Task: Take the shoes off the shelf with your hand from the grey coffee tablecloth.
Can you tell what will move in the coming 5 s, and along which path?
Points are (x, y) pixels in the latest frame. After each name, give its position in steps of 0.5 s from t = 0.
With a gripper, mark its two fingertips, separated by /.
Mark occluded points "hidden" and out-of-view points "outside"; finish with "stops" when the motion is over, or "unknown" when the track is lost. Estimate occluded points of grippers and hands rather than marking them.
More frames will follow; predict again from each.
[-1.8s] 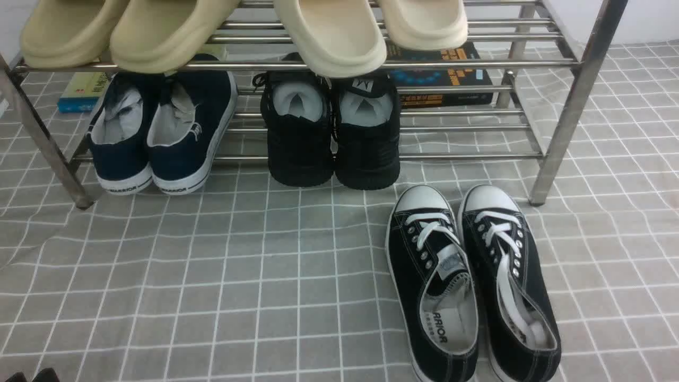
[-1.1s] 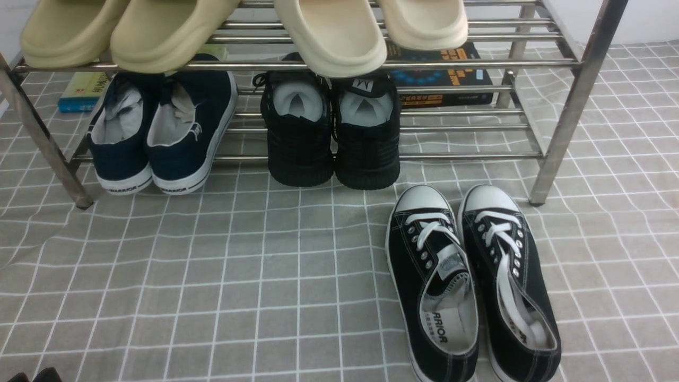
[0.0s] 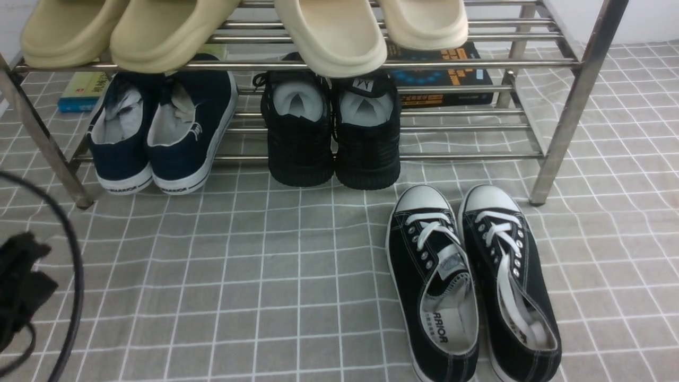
navy slip-on shoe: (128, 126) (128, 126) (128, 126) (128, 126) (129, 128) (113, 152) (89, 241) (84, 278) (85, 294) stops
robot's left gripper: (44, 288)/(46, 285) (50, 180)/(74, 138) (82, 166)/(99, 127) (81, 165)/(96, 129) (92, 155)/(98, 143) (67, 188)/(70, 184) (25, 281)/(30, 277) (27, 352)/(33, 348) (30, 276)/(64, 249) (139, 168)/(162, 140) (154, 177)/(173, 157)

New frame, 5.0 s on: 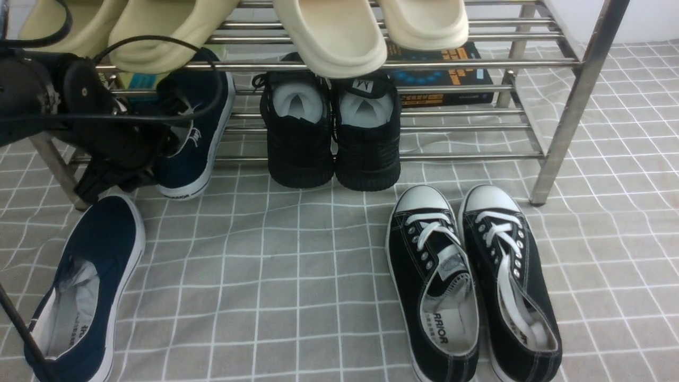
navy slip-on shoe: (191, 126) (203, 164) (196, 225) (184, 282) (182, 293) stops
robot's left gripper: (154, 177)/(173, 157) (166, 218)/(170, 216) (134, 280)/(138, 277) (130, 358)/(135, 355) (113, 358)/(142, 346) (149, 348)/(149, 348) (251, 315)/(251, 315) (221, 293)/(223, 293) (50, 348)/(54, 347) outside outside

